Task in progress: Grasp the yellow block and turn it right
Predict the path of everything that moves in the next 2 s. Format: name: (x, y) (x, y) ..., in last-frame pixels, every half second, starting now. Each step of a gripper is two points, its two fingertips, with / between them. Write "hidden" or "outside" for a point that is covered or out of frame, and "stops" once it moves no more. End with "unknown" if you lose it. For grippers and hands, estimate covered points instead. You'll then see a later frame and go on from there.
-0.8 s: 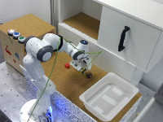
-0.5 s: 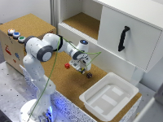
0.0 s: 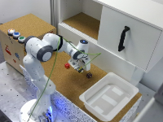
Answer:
yellow block: (81, 70) (81, 69) (80, 67) stops
gripper: (83, 69)/(81, 66) (84, 68)/(82, 66) (83, 66)/(82, 64) (81, 65)/(81, 63) (79, 64)/(81, 63)

